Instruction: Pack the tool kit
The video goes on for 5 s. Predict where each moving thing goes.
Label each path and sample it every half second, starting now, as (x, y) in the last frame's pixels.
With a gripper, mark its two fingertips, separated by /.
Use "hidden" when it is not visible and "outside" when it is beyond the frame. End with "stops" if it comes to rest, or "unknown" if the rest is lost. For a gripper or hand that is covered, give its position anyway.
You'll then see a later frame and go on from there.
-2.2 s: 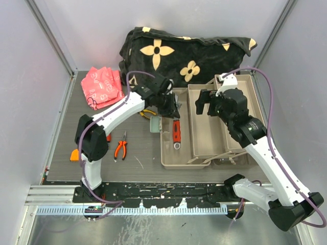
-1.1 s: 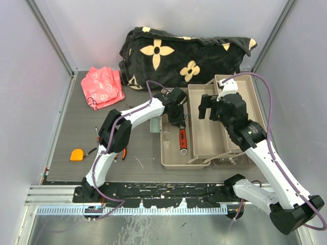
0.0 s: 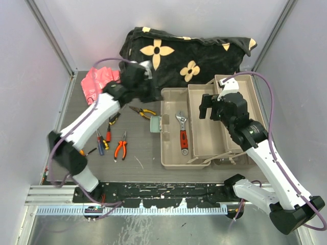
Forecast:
orange-handled pliers: (121, 147) (121, 147) (121, 147) (121, 147) (123, 142) (130, 124) (157, 102) (201, 101) (207, 106) (208, 110) (208, 110)
robot's left gripper: (157, 99)/(163, 98) (115, 136)/(121, 136) (114, 142)/(120, 143) (117, 146)/(122, 146) (120, 150)/(121, 150) (123, 120)/(124, 120) (154, 102)/(155, 102) (198, 104)/(199, 105) (205, 109)/(206, 109) (204, 106)/(211, 108) (158, 66)/(167, 64)
robot's right gripper: (200, 107)/(221, 105) (199, 108)/(219, 106) (203, 111)/(223, 109) (205, 112)/(226, 111) (207, 112)/(228, 111) (207, 111)/(228, 110) (212, 110)/(234, 111) (218, 112)/(240, 114) (222, 115)/(244, 117) stops

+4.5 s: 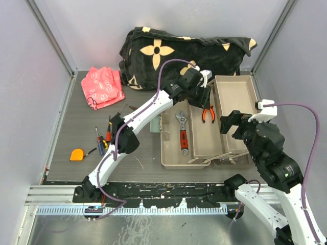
yellow-handled pliers: (143, 112) (143, 112) (143, 112) (143, 112) (143, 113) (143, 113) (142, 101) (169, 89) (204, 115) (207, 120) (210, 128)
robot's left gripper: (204, 106)/(210, 108) (164, 69)/(173, 68) (138, 112)/(144, 108) (141, 114)/(147, 110) (140, 118)/(145, 115) (143, 119)/(143, 118) (131, 100)/(132, 100) (169, 98)/(170, 98) (202, 121)/(203, 121) (204, 126)/(204, 126) (206, 134)/(207, 134)
robot's right gripper: (221, 116)/(243, 118) (221, 116)/(243, 119) (222, 119)/(244, 122) (220, 119)/(241, 122) (218, 119)/(240, 122) (219, 120)/(241, 122) (219, 120)/(240, 122) (231, 121)/(253, 125) (238, 127)/(260, 131) (240, 128)/(262, 132) (240, 128)/(263, 133)

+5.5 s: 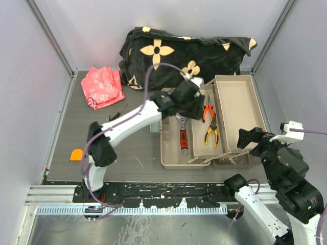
black and yellow screwdriver: (117, 115) (117, 115) (117, 115) (117, 115) (117, 115) (122, 101) (133, 85) (146, 86) (153, 86) (153, 85) (172, 73)
robot's left gripper: (192, 113)/(202, 115) (112, 86)/(122, 87) (112, 110)/(120, 114) (111, 114)/(118, 118) (113, 116)/(118, 119) (122, 109)/(124, 110) (139, 86)/(140, 86) (154, 88)/(155, 89) (155, 87)/(156, 88) stops
robot's right gripper: (240, 128)/(263, 133) (237, 128)/(259, 132) (242, 130)/(264, 134) (243, 130)/(265, 134) (245, 130)/(267, 135) (237, 130)/(259, 133) (191, 120)/(206, 118) (174, 112)/(185, 104) (160, 109)/(170, 98) (149, 108)/(159, 97) (148, 97)/(151, 94)

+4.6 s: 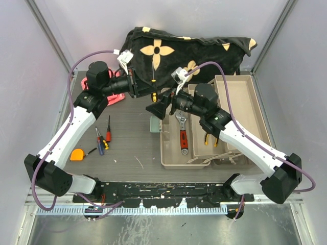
black and yellow screwdriver: (154, 86) (177, 69) (200, 53) hidden hidden hidden hidden (243, 105) stops
red-handled screwdriver: (108, 131) (108, 131) (108, 131) (108, 131) (108, 131) (108, 131) (108, 131) (108, 131) (108, 131) (109, 130) (112, 120)
robot's left gripper: (156, 88)/(157, 89) (157, 89)/(158, 89) (133, 70)/(140, 71) (124, 81)/(131, 82) (121, 94)/(129, 96) (120, 98)/(128, 100) (117, 100)/(126, 102) (111, 107)/(121, 107) (109, 130)/(118, 129) (103, 136)/(113, 136) (110, 133)/(111, 133)
robot's right gripper: (146, 107)/(157, 96) (148, 96)/(152, 94) (169, 83)/(175, 80) (239, 78)/(246, 79) (240, 98)/(246, 98) (243, 103)/(249, 103) (239, 110)/(246, 111) (234, 110)/(249, 111) (234, 99)/(254, 100) (229, 101)/(249, 100) (227, 101)/(246, 100)

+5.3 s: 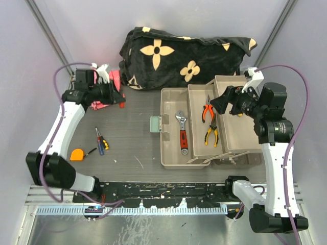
red-handled screwdriver: (122, 95) (138, 96) (147, 100) (147, 105) (148, 106) (154, 101) (195, 92) (232, 100) (231, 104) stops
robot's left gripper: (123, 100)/(125, 100) (146, 102)/(147, 103) (147, 107)/(148, 108) (149, 111)/(150, 111) (149, 113)/(150, 114) (148, 110)/(152, 113) (142, 106)/(148, 109) (139, 109)/(145, 114) (137, 114)/(143, 118) (128, 115)/(135, 118) (101, 132)/(109, 130)
robot's right gripper: (211, 101)/(226, 98) (180, 100)/(189, 94) (152, 102)/(163, 98) (150, 95)/(158, 91) (145, 100)/(148, 98) (146, 100)/(147, 99) (196, 72)/(199, 72) (232, 93)/(235, 94) (230, 98)/(234, 98) (226, 102)/(240, 103) (224, 88)/(242, 87)

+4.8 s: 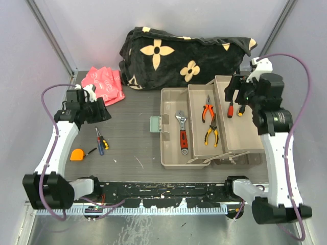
black and yellow screwdriver: (103, 140) (105, 139) (106, 138) (108, 137) (137, 115) (147, 112) (149, 113) (148, 114) (148, 114) (149, 114) (175, 101)
robot's left gripper: (103, 118)/(111, 116) (101, 138)/(108, 136) (102, 143)/(109, 141) (109, 141)/(111, 141) (140, 116)/(142, 116) (150, 119)/(151, 120) (149, 119)/(151, 120) (149, 120)/(150, 121) (149, 120)/(150, 121) (148, 120)/(150, 121) (141, 114)/(148, 118)
robot's right gripper: (226, 89)/(244, 90) (221, 90)/(239, 88) (221, 91)/(239, 89) (220, 92)/(238, 91) (201, 95)/(212, 91) (169, 107)/(176, 102) (151, 113)/(160, 110) (148, 109)/(156, 107) (145, 110)/(151, 108) (145, 110)/(147, 109) (157, 99)/(160, 99)

